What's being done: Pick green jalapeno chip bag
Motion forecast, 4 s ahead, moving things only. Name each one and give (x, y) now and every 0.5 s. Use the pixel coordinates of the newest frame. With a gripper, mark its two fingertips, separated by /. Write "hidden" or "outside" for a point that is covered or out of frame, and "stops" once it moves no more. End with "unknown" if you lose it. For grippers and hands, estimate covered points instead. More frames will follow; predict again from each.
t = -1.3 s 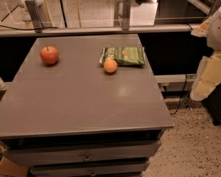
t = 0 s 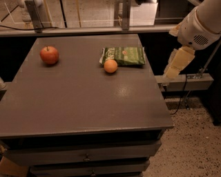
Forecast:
green jalapeno chip bag: (123, 56) (123, 56) (123, 56) (123, 56) (123, 56) (123, 56) (124, 54) (125, 46) (124, 34)
robot gripper with yellow fingers: (167, 78)/(170, 33) (154, 72)/(161, 31) (143, 67)/(152, 31) (134, 66)/(144, 34) (128, 65)/(139, 37) (127, 64)/(134, 45) (127, 60)/(131, 52) (129, 49)/(131, 43) (128, 35)/(129, 31)

